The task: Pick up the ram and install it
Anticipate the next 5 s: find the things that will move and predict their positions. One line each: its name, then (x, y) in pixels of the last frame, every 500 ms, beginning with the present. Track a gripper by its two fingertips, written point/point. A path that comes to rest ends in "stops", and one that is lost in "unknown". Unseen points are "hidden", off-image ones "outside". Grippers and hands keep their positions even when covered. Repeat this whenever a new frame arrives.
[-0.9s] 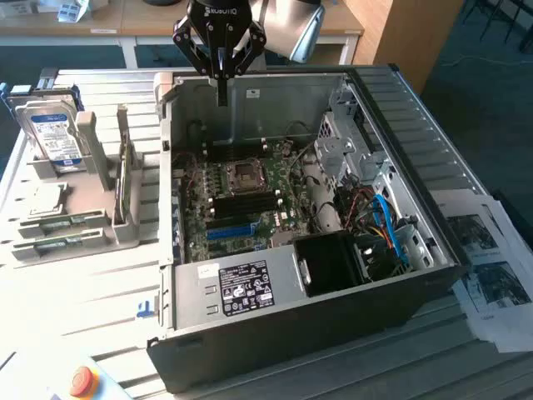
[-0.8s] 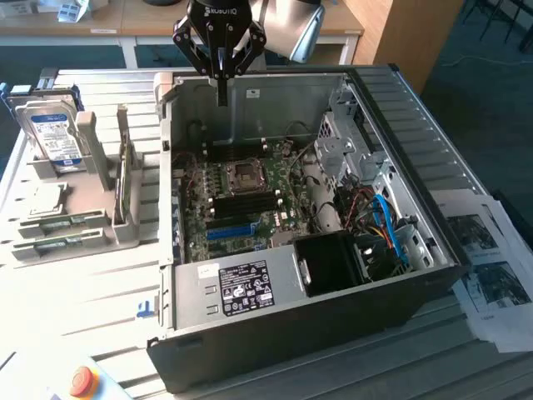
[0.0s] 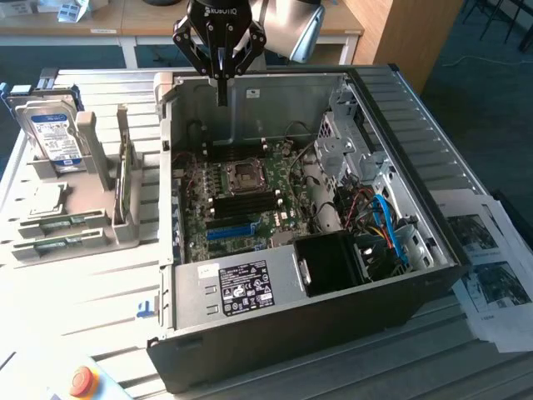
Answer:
black Robotiq gripper: (221, 105)/(225, 105) (217, 105)/(221, 105) (213, 105)/(217, 105) (209, 106)/(213, 106) (205, 106)/(209, 106) (200, 106)/(204, 106) (194, 107)/(198, 107) (187, 107)/(191, 107) (179, 108)/(184, 108) (172, 109)/(176, 108) (165, 109)/(169, 108)

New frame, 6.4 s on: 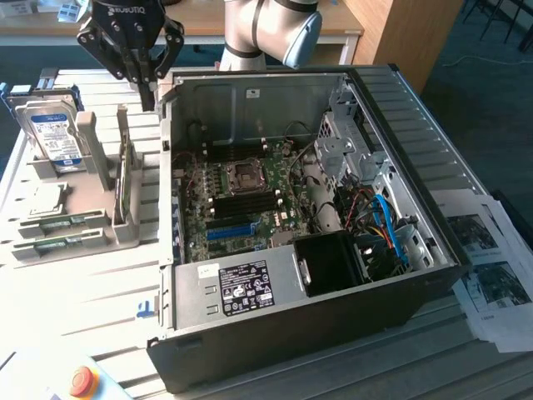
black Robotiq gripper: (147, 111)/(151, 110) (135, 112)/(140, 111) (124, 113)/(128, 112) (111, 114)/(115, 113) (97, 115)/(102, 114) (86, 116)/(90, 115) (74, 117)/(79, 116) (63, 118)/(67, 117) (51, 118)/(55, 117) (43, 119)/(47, 118) (38, 119)/(43, 118)

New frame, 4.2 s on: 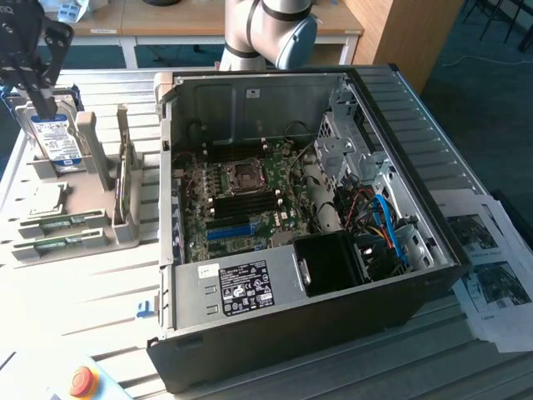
black Robotiq gripper: (46, 118)/(50, 118) (41, 119)/(46, 118) (36, 119)/(41, 118) (31, 119)/(36, 118) (26, 120)/(31, 119) (23, 120)/(28, 119) (22, 120)/(26, 119) (21, 119)/(26, 118) (21, 118)/(25, 117) (20, 117)/(25, 116) (20, 114)/(25, 113)

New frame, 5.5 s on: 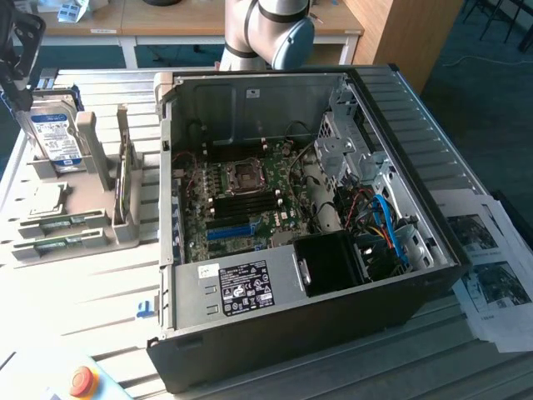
black Robotiq gripper: (21, 110)/(25, 109) (21, 107)/(25, 107) (21, 105)/(26, 104) (22, 101)/(26, 100) (22, 98)/(27, 97) (22, 95)/(27, 94) stops

